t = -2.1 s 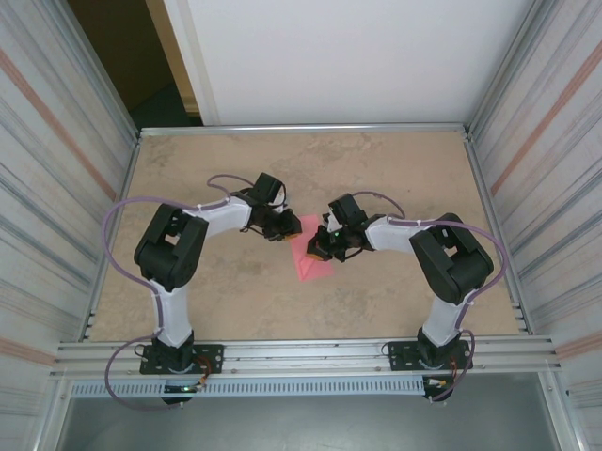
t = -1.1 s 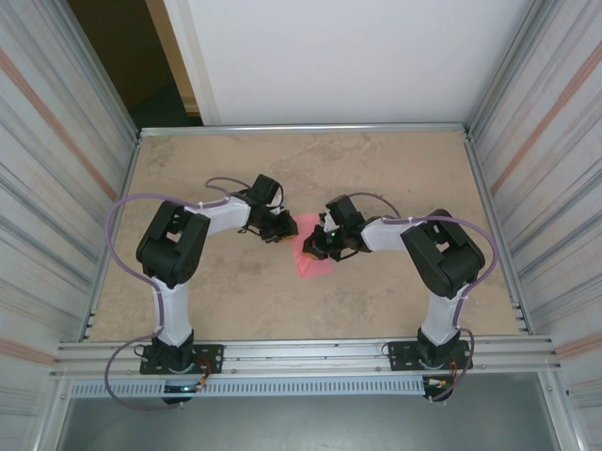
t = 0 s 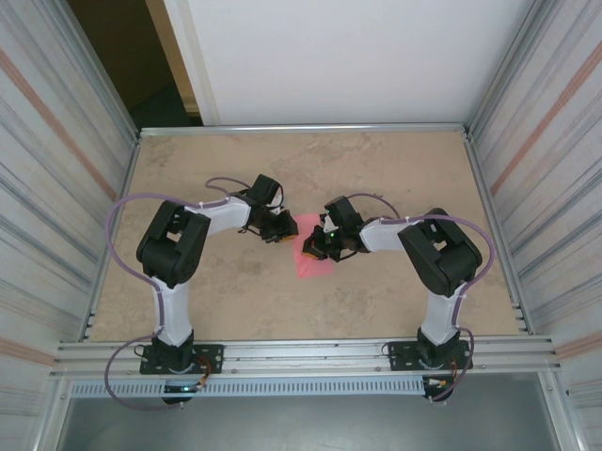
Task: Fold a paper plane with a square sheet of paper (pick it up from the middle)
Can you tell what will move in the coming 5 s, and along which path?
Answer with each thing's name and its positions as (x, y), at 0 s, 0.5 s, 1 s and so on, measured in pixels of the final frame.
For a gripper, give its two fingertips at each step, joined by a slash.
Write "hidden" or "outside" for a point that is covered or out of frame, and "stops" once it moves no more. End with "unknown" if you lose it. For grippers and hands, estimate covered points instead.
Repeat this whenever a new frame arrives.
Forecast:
robot's left gripper: (293, 237)/(297, 236) (293, 237)/(297, 236) (294, 237)/(297, 235) (294, 237)/(297, 235) (293, 236)/(297, 234) (276, 213)/(282, 210) (283, 237)/(288, 235) (295, 245)/(296, 245) stops

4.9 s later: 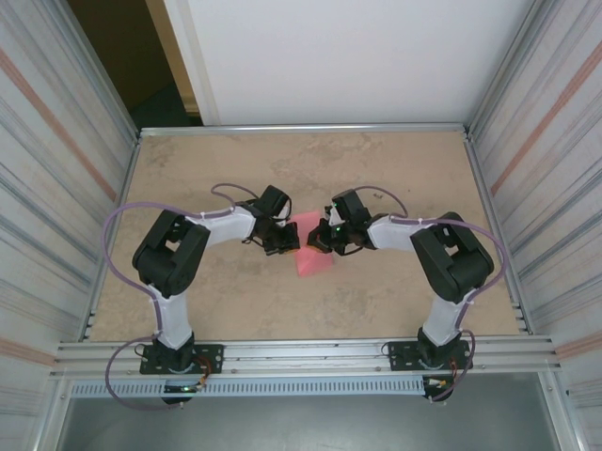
robot's left gripper: (296, 249)/(297, 249) (297, 249)/(297, 249) (300, 243)/(301, 243) (302, 256)/(302, 256) (305, 261)/(306, 261) (304, 264)/(304, 264) (302, 265)/(302, 265) (298, 266)/(299, 266) (289, 267)/(289, 267) (300, 261)/(300, 261) (296, 266)/(296, 266)

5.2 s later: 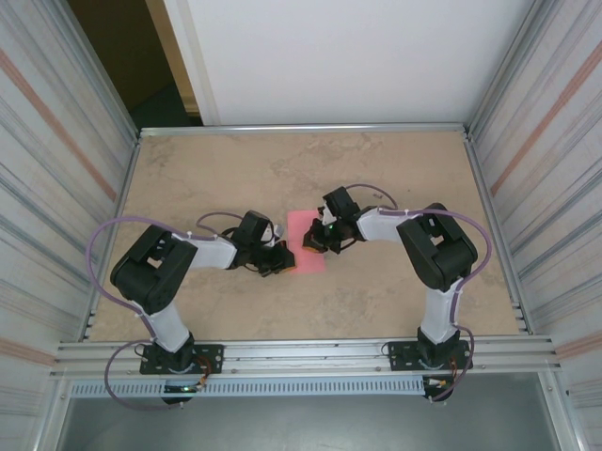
robot's left gripper: (296, 266)/(296, 266) (296, 266)/(296, 266) (294, 260)/(295, 260) (291, 265)/(292, 265) (292, 259)/(293, 259) (296, 242)/(300, 240) (290, 242)/(294, 240) stops
robot's right gripper: (303, 246)/(303, 247) (301, 258)/(301, 258) (299, 258)/(299, 258) (304, 252)/(304, 253) (329, 231)/(329, 232) (318, 239)/(327, 245) (312, 241)/(318, 246) (310, 241)/(315, 246) (307, 244)/(311, 247) (303, 243)/(306, 246) (303, 245)/(303, 245)

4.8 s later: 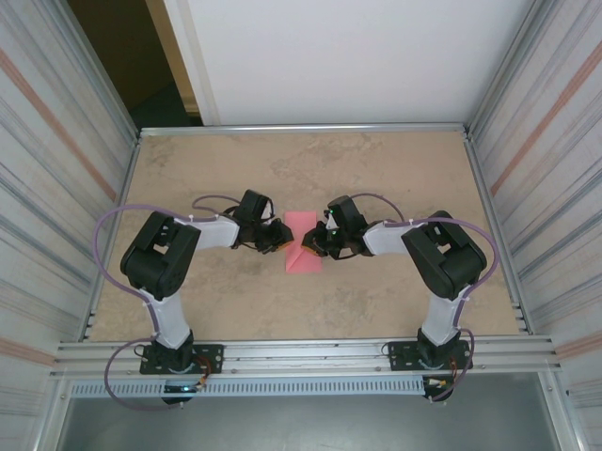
pink folded paper: (302, 241) (307, 228) (312, 202) (309, 187) (311, 187) (310, 189) (291, 190) (266, 195) (266, 216) (285, 227) (290, 228)
robot's left gripper: (290, 243)/(293, 241) (277, 236)/(287, 228) (284, 216)/(295, 205) (302, 210)/(308, 202) (304, 208)/(308, 202) (304, 205)/(305, 204) (287, 209)/(287, 209) (258, 206)/(259, 206) (264, 222)/(266, 223) (297, 242)/(312, 245) (251, 223)/(274, 213)
robot's right gripper: (302, 244)/(304, 246) (306, 233)/(306, 233) (317, 197)/(317, 197) (312, 190)/(313, 190) (315, 188)/(315, 188) (318, 191)/(321, 195) (350, 187)/(363, 199) (365, 196)/(381, 208) (371, 198)/(388, 211) (371, 200)/(387, 213) (319, 220)/(339, 229)

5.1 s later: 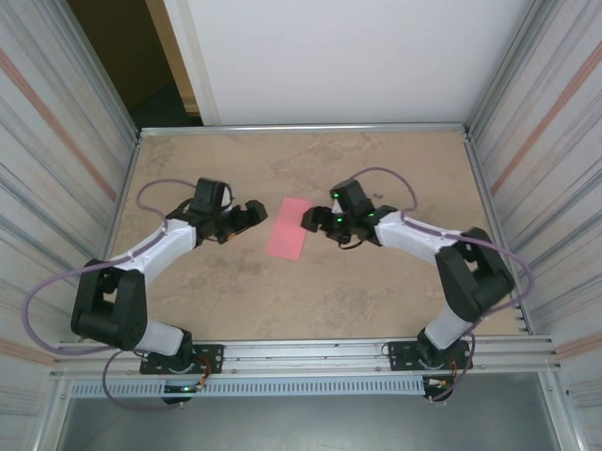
pink folded paper: (290, 228) (290, 229) (297, 235) (303, 241) stops
robot's left gripper: (240, 229)/(265, 216) (230, 230)/(252, 214) (238, 230)/(259, 214) (255, 239)/(274, 225) (274, 255)/(290, 244) (282, 257)/(290, 253) (283, 265)/(290, 261) (288, 265)/(293, 262) (290, 249)/(293, 247) stops
robot's right gripper: (305, 224)/(324, 231) (271, 234)/(287, 239) (282, 245)/(298, 248) (295, 234)/(310, 240) (301, 242)/(315, 250) (304, 243)/(316, 250) (304, 243)/(316, 250) (303, 243)/(315, 250) (303, 243)/(315, 250) (303, 242)/(314, 249) (307, 238)/(321, 238)

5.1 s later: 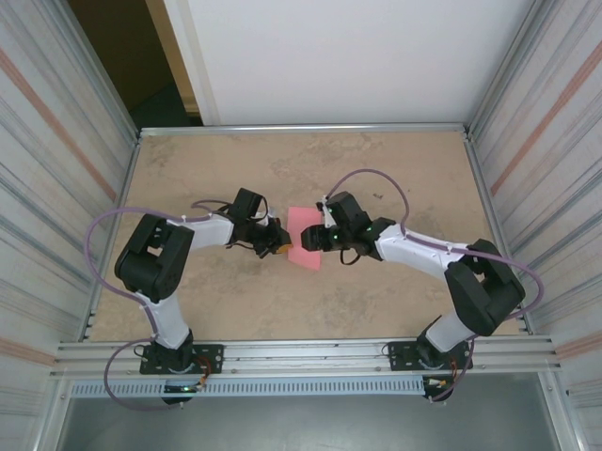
pink folded paper: (305, 238) (305, 241) (305, 240) (305, 240) (306, 240) (305, 242) (304, 243) (304, 245) (304, 247) stops
robot's left gripper: (293, 246)/(293, 246) (292, 249)/(293, 249) (293, 246)/(294, 246) (293, 247)/(293, 247) (293, 248)/(293, 247) (293, 248)/(294, 247) (275, 232)/(279, 226) (295, 227)/(299, 224) (297, 233)/(300, 230) stops
robot's right gripper: (304, 240)/(319, 238) (289, 263)/(302, 252) (293, 262)/(303, 253) (295, 258)/(302, 252) (300, 260)/(308, 253) (301, 259)/(303, 257) (303, 263)/(303, 263) (297, 267)/(297, 266) (297, 266)/(297, 266) (302, 264)/(302, 264) (302, 267)/(303, 267)

